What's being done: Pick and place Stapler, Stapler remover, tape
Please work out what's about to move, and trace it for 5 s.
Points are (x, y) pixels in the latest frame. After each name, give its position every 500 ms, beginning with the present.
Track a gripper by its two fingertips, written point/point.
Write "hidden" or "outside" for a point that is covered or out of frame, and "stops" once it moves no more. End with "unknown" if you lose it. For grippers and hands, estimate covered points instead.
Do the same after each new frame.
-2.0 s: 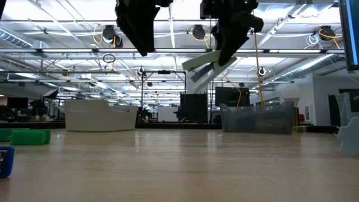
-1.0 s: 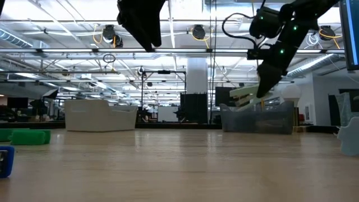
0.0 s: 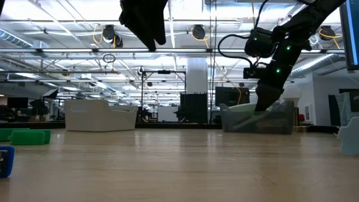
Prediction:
robot's left gripper: (155, 50)/(164, 46) (156, 50)/(165, 45) (160, 48)/(169, 43) (160, 48)/(169, 43) (159, 49)/(167, 44) (143, 61)/(145, 55) (84, 101)/(79, 100) (48, 105)/(27, 105) (37, 119)/(14, 125) (36, 131)/(12, 138) (27, 140)/(2, 149)
robot's right gripper: (257, 115)/(258, 114) (263, 119)/(264, 117) (262, 119)/(263, 116) (257, 105)/(259, 102) (259, 65)/(260, 66) (271, 49)/(271, 49) (276, 53)/(276, 53) stops

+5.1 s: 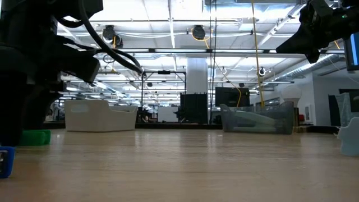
green staple remover: (30, 137) (32, 137) (35, 137) (36, 137) (39, 137) (77, 106) (125, 68) (172, 29) (185, 19) (189, 16) (194, 12)
robot's left gripper: (25, 140)/(4, 149) (29, 140)/(10, 149) (26, 143)/(20, 146) (28, 144)/(23, 146) (31, 144)/(26, 146) (48, 143)/(46, 143) (138, 77)/(140, 73) (185, 31)/(188, 26) (192, 19)/(195, 14) (194, 15)/(196, 10) (195, 12)/(197, 7)
robot's right gripper: (276, 52)/(276, 53) (276, 52)/(276, 52) (276, 52)/(276, 52) (276, 52)/(276, 52) (275, 49)/(275, 49) (274, 48)/(274, 48) (269, 27)/(268, 28) (232, 11)/(227, 21) outside/(197, 15) outside/(189, 13) (192, 1)/(190, 9)

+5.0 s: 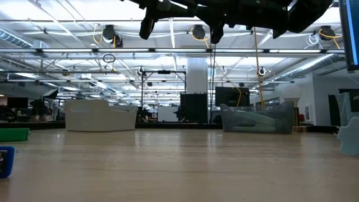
green staple remover: (194, 12) (196, 17) (199, 22) (217, 52) (249, 93) (269, 113) (274, 119) (279, 124) (279, 126) (279, 127) (279, 128)
robot's left gripper: (195, 12)/(197, 7) (195, 11)/(197, 5) (192, 21)/(198, 1) (147, 73)/(157, 60) stops
robot's right gripper: (192, 1)/(190, 9) (192, 2)/(191, 7) (191, 4)/(190, 9) (213, 56)/(213, 58) (245, 97)/(245, 97) (267, 110)/(266, 110) (273, 113)/(273, 112) (277, 114)/(276, 113) (275, 119)/(273, 118) stops

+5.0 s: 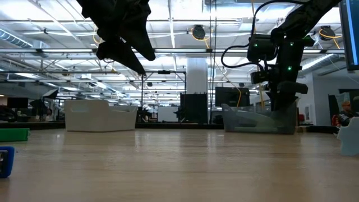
green staple remover: (10, 135) (10, 135) (10, 135) (10, 135) (10, 135) (10, 135) (10, 135) (10, 135) (12, 135) (57, 133) (66, 132)
robot's left gripper: (145, 72)/(155, 61) (144, 72)/(155, 61) (94, 93)/(98, 87) (42, 105)/(41, 101) (27, 113)/(25, 108) (18, 123)/(14, 122) (10, 127)/(4, 126) outside (1, 140)/outside (11, 140)/(11, 140) (26, 131)/(27, 129)
robot's right gripper: (275, 119)/(274, 118) (274, 114)/(271, 112) (265, 69)/(265, 73) (265, 34)/(264, 40) stops

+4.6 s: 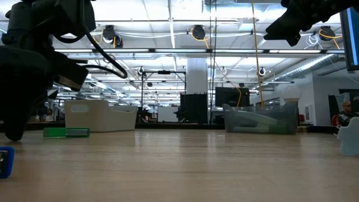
green staple remover: (66, 132) (66, 132) (66, 132) (66, 132) (68, 133) (75, 132) (81, 132) (81, 132) (81, 132) (82, 132) (84, 133)
robot's left gripper: (14, 140)/(14, 140) (33, 124)/(35, 121) (45, 118)/(48, 119) (42, 137)/(44, 139) (51, 137)/(56, 137) (73, 135)/(80, 131) (68, 130)/(76, 126) (73, 105)/(77, 101) (78, 118)/(74, 118) (81, 132)/(74, 133) (77, 139)/(70, 140)

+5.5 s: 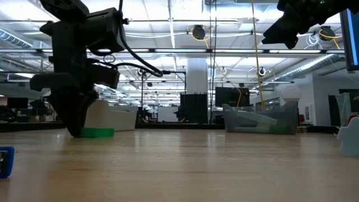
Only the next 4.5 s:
green staple remover: (94, 132) (154, 77) (190, 36) (201, 18) (202, 18) (199, 20) (196, 27) (199, 20) (203, 11) (204, 10)
robot's left gripper: (76, 137)/(73, 138) (140, 88)/(140, 86) (195, 31)/(197, 26) (199, 24)/(201, 19) (200, 22)/(202, 17) (200, 22)/(202, 17) (194, 35)/(196, 32) (199, 31)/(201, 28) (204, 17)/(206, 13) (204, 16)/(206, 12)
robot's right gripper: (264, 36)/(263, 43) (258, 22)/(254, 32) outside/(233, 5) outside (207, 10)/(207, 10) (204, 22)/(204, 23) (233, 28)/(233, 28) (237, 21)/(237, 21) (217, 14)/(214, 23) outside/(205, 13)

